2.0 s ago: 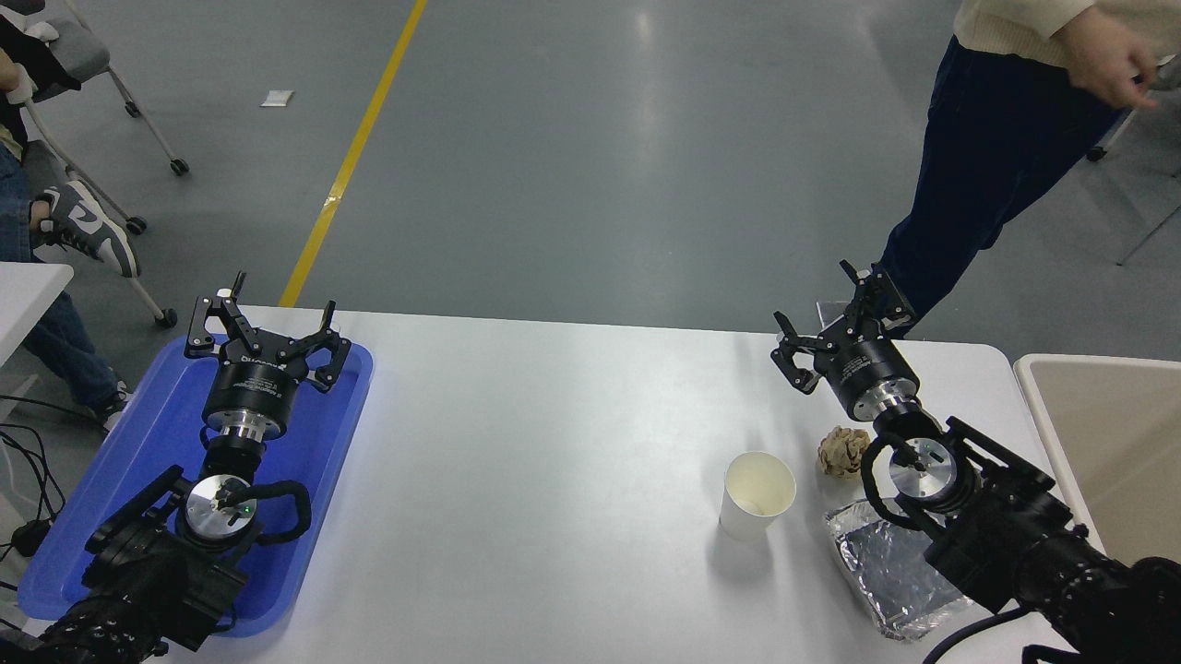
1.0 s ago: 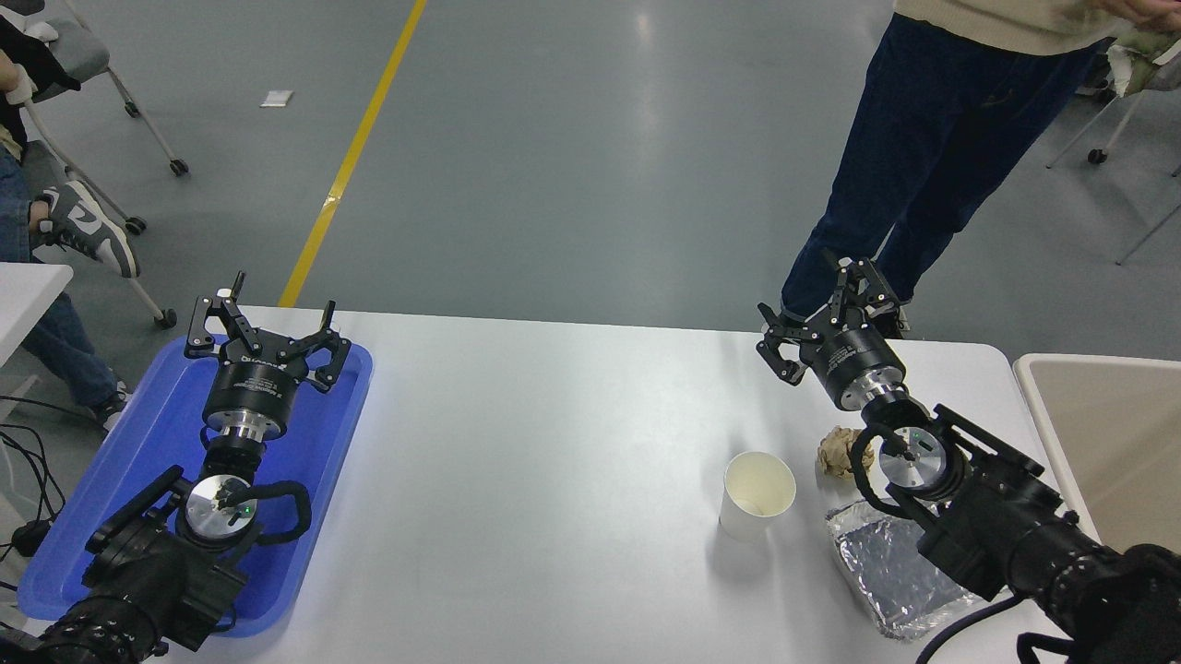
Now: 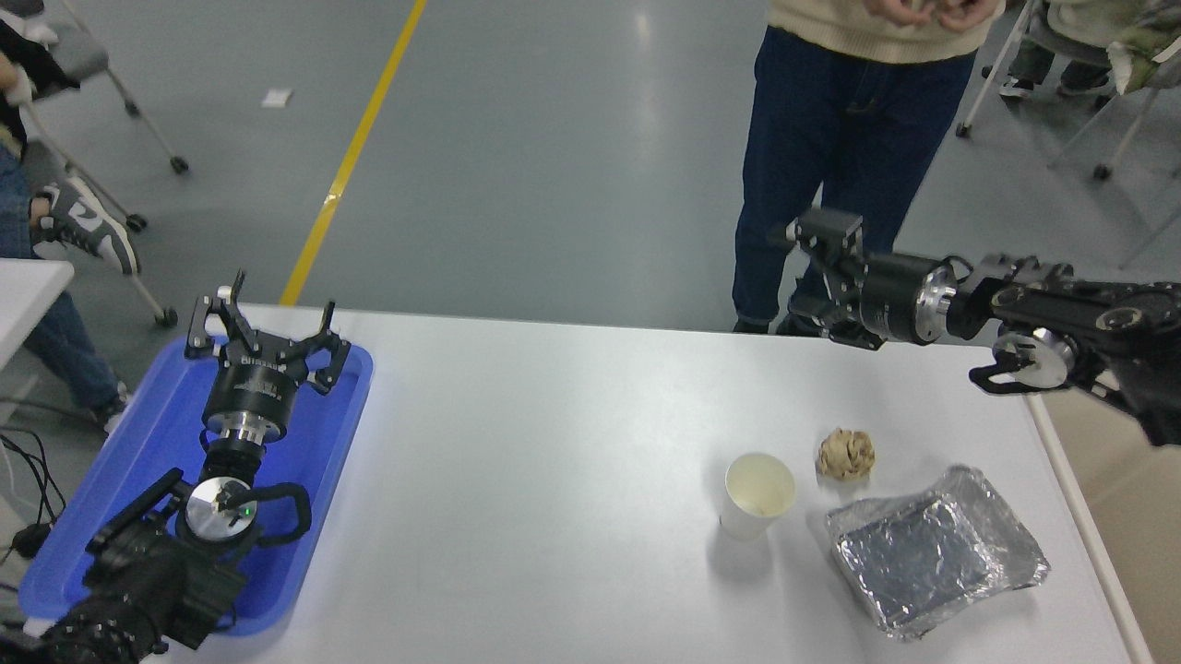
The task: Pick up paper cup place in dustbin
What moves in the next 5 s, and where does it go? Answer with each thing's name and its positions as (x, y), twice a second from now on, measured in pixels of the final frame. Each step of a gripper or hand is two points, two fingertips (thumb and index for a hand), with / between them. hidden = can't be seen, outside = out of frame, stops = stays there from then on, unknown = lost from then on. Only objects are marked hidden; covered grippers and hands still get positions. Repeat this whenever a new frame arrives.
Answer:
left hand: (928, 6)/(924, 22) (1018, 6)/(1016, 24) (1105, 5)/(1109, 26) (1026, 2)/(1028, 20) (1013, 4)/(1021, 24) (1020, 12)/(1023, 34) (1039, 18)/(1034, 45) (1089, 28)/(1094, 63) (1096, 35)/(1105, 72) outside outside
right hand: (952, 4)/(943, 22) (1040, 6)/(1023, 24) (1124, 6)/(1107, 31) (1044, 7)/(1022, 35) (1030, 11)/(1009, 41) (1059, 26)/(1038, 57) (1083, 45)/(1063, 80) (1106, 47)/(1077, 81) (1120, 37)/(1087, 68) outside outside
robot's right gripper: (772, 234)/(789, 299) (803, 343)/(866, 353) (877, 386)/(955, 375) (911, 418)/(1004, 420) (917, 411)/(1014, 420) (841, 404)/(926, 412) (781, 454)/(853, 447) (783, 478)/(850, 465) (782, 484)/(847, 471) (786, 489)/(809, 485) (799, 487)/(799, 487)

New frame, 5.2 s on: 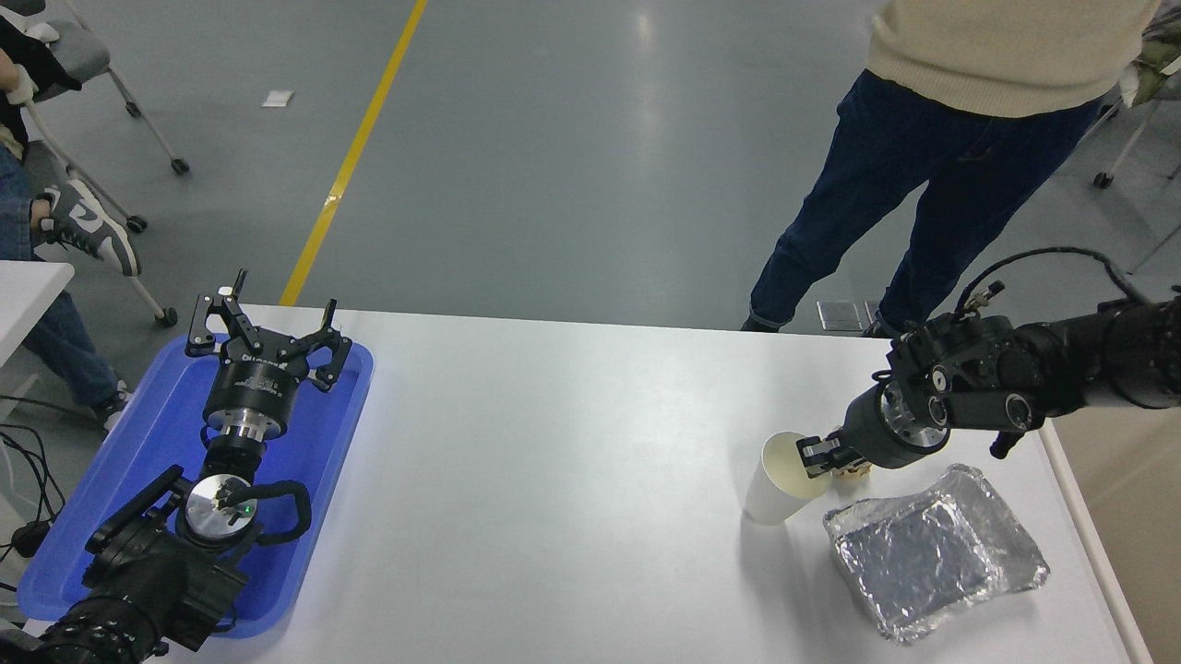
white paper cup: (786, 478) (859, 410) (924, 344) (1013, 328) (1164, 332) hidden hidden (1163, 487) hidden hidden hidden
robot's right gripper: (811, 474)/(811, 474) (896, 399)/(896, 399) (959, 324)/(959, 324) (1057, 312)/(1057, 312) outside outside outside outside (1169, 489)/outside (1115, 422)/outside (965, 308)/(1035, 326)

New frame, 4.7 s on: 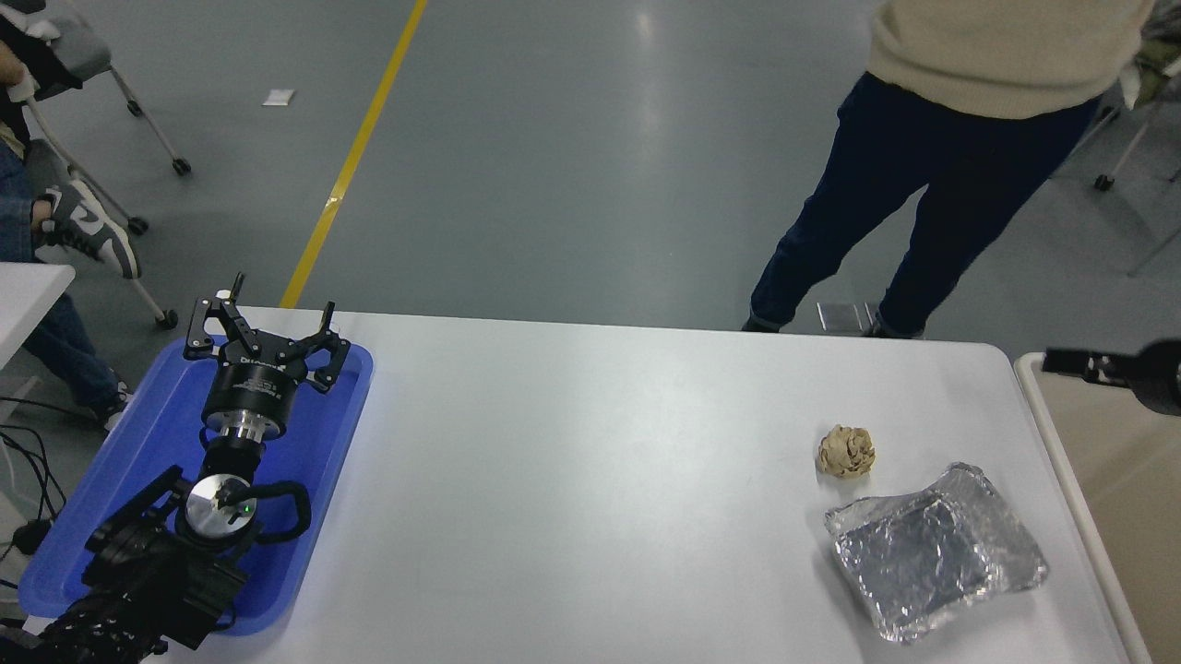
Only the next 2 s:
robot's right gripper: (1054, 370)/(1135, 384) (926, 298)/(995, 314) (877, 330)/(952, 327) (801, 385)/(884, 381) (748, 421)/(842, 421)

